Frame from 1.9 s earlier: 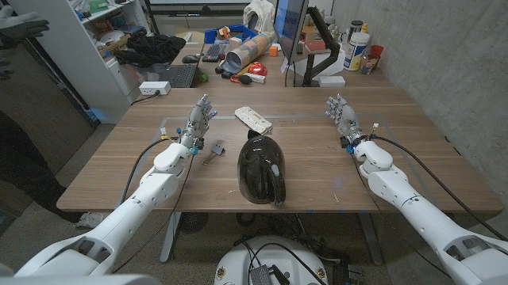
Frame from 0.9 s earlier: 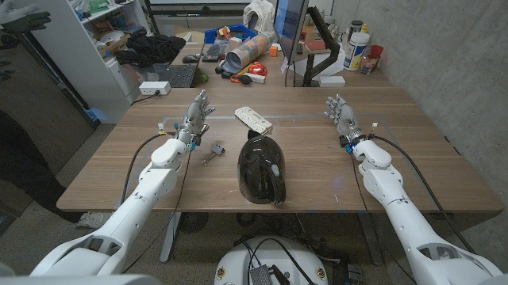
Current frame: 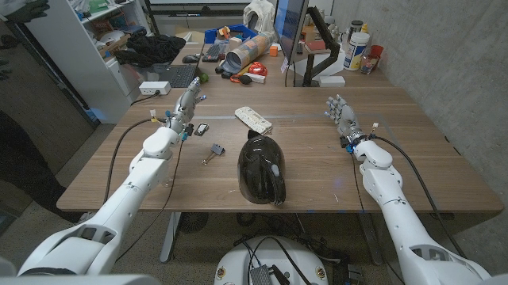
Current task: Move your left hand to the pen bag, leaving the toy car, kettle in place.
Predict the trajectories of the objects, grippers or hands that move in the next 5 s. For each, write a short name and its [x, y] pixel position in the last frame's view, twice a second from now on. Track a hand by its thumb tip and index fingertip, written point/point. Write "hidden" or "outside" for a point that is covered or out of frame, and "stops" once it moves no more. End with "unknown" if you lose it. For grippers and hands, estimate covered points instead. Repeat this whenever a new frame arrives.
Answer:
left robot hand: [206, 97]/[198, 78] [204, 89]/[199, 70] [202, 82]/[200, 63] [205, 76]/[205, 56] [207, 70]/[209, 50] [210, 63]/[214, 44] [218, 54]/[219, 41] [225, 47]/[224, 38] [231, 45]/[231, 36] [240, 48]/[240, 40] [247, 54]/[248, 44]

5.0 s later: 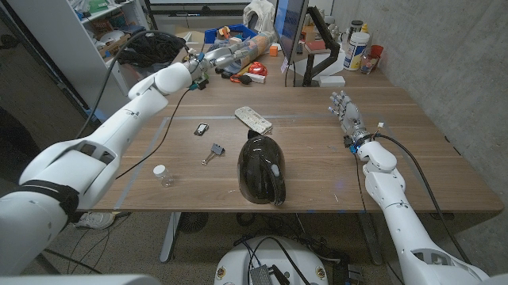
left robot hand: [247, 54]/[248, 44] [249, 59]/[250, 49] [251, 65]/[251, 54] [252, 71]/[254, 59] [252, 76]/[254, 64] [251, 80]/[256, 67] [253, 83]/[258, 72] [255, 86]/[260, 76] [256, 91]/[260, 80] [258, 95]/[261, 83] [258, 97]/[262, 87]

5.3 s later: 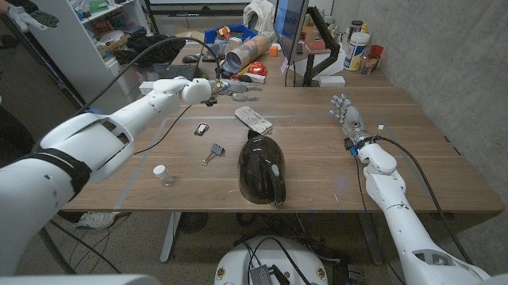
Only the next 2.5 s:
left robot hand: [258, 99]/[262, 89] [259, 102]/[263, 92] [259, 105]/[263, 95] [258, 107]/[262, 97] stops

